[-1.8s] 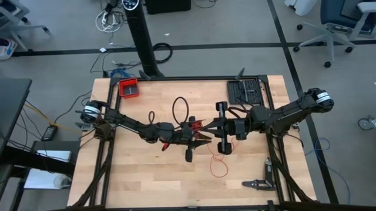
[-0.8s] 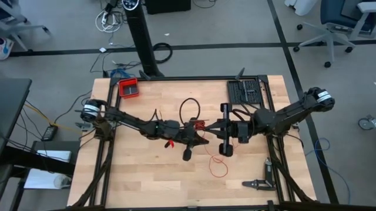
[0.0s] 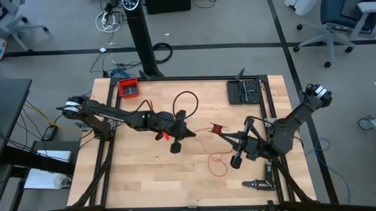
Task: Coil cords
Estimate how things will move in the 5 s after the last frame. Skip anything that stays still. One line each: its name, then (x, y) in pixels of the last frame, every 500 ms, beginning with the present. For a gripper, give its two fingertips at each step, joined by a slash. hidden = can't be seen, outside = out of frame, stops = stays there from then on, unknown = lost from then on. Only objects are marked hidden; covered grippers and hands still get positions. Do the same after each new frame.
red wire spool: (217, 129) (219, 130) (219, 139) (210, 150) (202, 156) (199, 150) (195, 144) (194, 139) (195, 138) stops
thin red wire: (215, 154) (210, 148) stops
robot's left gripper: (195, 136)/(195, 136) (187, 131)/(187, 131) (188, 130)/(188, 130) (193, 129)/(193, 129) (196, 132)/(196, 132) (202, 134)/(202, 134) (202, 136)/(202, 136) (201, 130)/(201, 135) (195, 128)/(195, 135) (196, 132)/(195, 136) (202, 128)/(203, 133)
robot's right gripper: (219, 134)/(219, 134) (221, 135)/(221, 135) (220, 141)/(220, 141) (216, 153)/(216, 153) (205, 159)/(205, 159) (200, 160)/(200, 160) (200, 150)/(200, 150) (200, 144)/(200, 143) (204, 144)/(204, 144) (203, 141)/(203, 141) (202, 139)/(202, 139)

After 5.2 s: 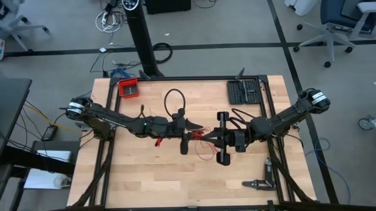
red wire spool: (197, 135) (197, 135) (209, 130) (207, 140) (205, 151) (202, 152) (200, 150) (199, 149) (199, 149) (199, 150) (202, 147)
robot's left gripper: (203, 128)/(204, 133) (200, 132)/(200, 132) (185, 132)/(185, 132) (187, 133)/(187, 133) (193, 139)/(193, 139) (203, 131)/(203, 132) (207, 133)/(207, 134) (207, 139)/(207, 141) (207, 135)/(207, 141) (208, 139)/(206, 145) (205, 147)/(202, 153)
robot's right gripper: (201, 139)/(201, 139) (201, 139)/(201, 139) (212, 135)/(212, 135) (211, 142)/(211, 142) (209, 153)/(209, 153) (208, 155)/(208, 155) (205, 154)/(205, 154) (204, 152)/(204, 152) (204, 153)/(204, 153) (204, 153)/(204, 153) (205, 149)/(205, 149)

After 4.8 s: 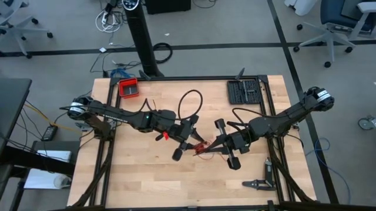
red wire spool: (199, 149) (205, 144) (217, 137) (216, 138) (214, 140) (209, 140) (205, 139) (206, 135) (206, 131) stops
robot's left gripper: (207, 144)/(204, 150) (205, 145)/(204, 147) (202, 148)/(202, 148) (195, 145)/(195, 145) (198, 136)/(197, 141) (201, 134)/(201, 139) (201, 132)/(201, 136) (202, 131)/(202, 131) (202, 127)/(202, 127) stops
robot's right gripper: (205, 152)/(205, 151) (210, 148)/(210, 148) (222, 142)/(222, 142) (223, 142)/(223, 142) (217, 143)/(217, 143) (213, 145)/(213, 145) (208, 144)/(208, 144) (213, 145)/(213, 142) (218, 137)/(219, 135) (209, 139)/(210, 137) (210, 138)/(211, 136)

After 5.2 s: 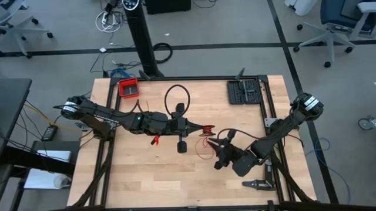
red wire spool: (207, 131) (207, 131) (207, 131) (206, 121) (209, 124) (209, 130) (209, 133) (209, 135) (209, 139) (205, 136) (203, 126)
thin red wire: (209, 149) (209, 149) (209, 149) (207, 148) (206, 149) (206, 149) (206, 148) (207, 148) (213, 149) (217, 149) (217, 147)
robot's left gripper: (203, 127)/(203, 127) (203, 127)/(203, 127) (203, 127)/(203, 127) (201, 118)/(201, 118) (204, 121)/(205, 122) (205, 127)/(205, 127) (206, 131)/(206, 131) (205, 131)/(205, 132) (205, 136)/(205, 136) (201, 134)/(201, 134) (197, 123)/(197, 123)
robot's right gripper: (209, 142)/(210, 139) (207, 145)/(207, 142) (204, 143)/(204, 141) (200, 147)/(200, 147) (194, 147)/(194, 147) (198, 148)/(198, 148) (201, 136)/(201, 136) (220, 131)/(220, 131) (230, 131)/(230, 131) (231, 135)/(231, 135) (228, 125)/(228, 125)

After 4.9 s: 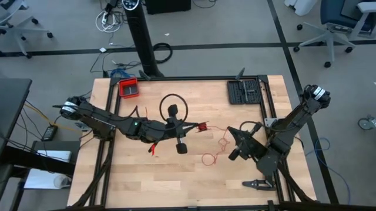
red wire spool: (203, 127) (204, 123) (205, 112) (205, 106) (205, 109) (204, 113) (202, 115) stops
thin red wire: (217, 147) (216, 147) (208, 146) (204, 145) (202, 144) (201, 142) (204, 142) stops
robot's left gripper: (198, 124)/(198, 124) (199, 121)/(199, 121) (201, 111)/(201, 111) (199, 103)/(199, 103) (202, 109)/(202, 110) (198, 110)/(198, 110) (197, 112)/(197, 112) (197, 115)/(198, 116) stops
robot's right gripper: (229, 128)/(229, 128) (217, 122)/(217, 122) (210, 121)/(210, 121) (200, 123)/(200, 123) (198, 121)/(198, 121) (207, 120)/(207, 120) (210, 121)/(210, 121) (215, 114)/(216, 113) (218, 118)/(219, 116) (214, 130)/(215, 127) (213, 130)/(213, 127)

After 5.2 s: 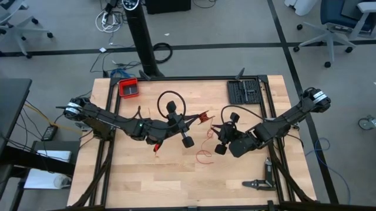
red wire spool: (204, 117) (204, 117) (204, 117) (205, 117) (210, 115) (217, 111) (217, 106) (216, 107) (211, 116) (210, 128) (210, 132)
thin red wire: (207, 143) (207, 143) (206, 143) (206, 144) (205, 143) (205, 143) (206, 142) (206, 143) (206, 145) (205, 149) (204, 152)
robot's left gripper: (199, 116)/(199, 116) (199, 116)/(199, 116) (199, 116)/(199, 116) (199, 115)/(199, 116) (206, 112)/(206, 112) (212, 110)/(212, 110) (211, 105)/(211, 105) (212, 106)/(212, 107) (204, 114)/(204, 115) (206, 125)/(206, 126) (207, 133)/(207, 133)
robot's right gripper: (212, 128)/(213, 126) (211, 125)/(211, 125) (210, 129)/(211, 127) (211, 127)/(211, 127) (207, 125)/(207, 125) (211, 126)/(211, 126) (208, 128)/(208, 128) (207, 133)/(207, 131) (228, 132)/(229, 130) (222, 132)/(222, 130) (220, 133)/(220, 131)

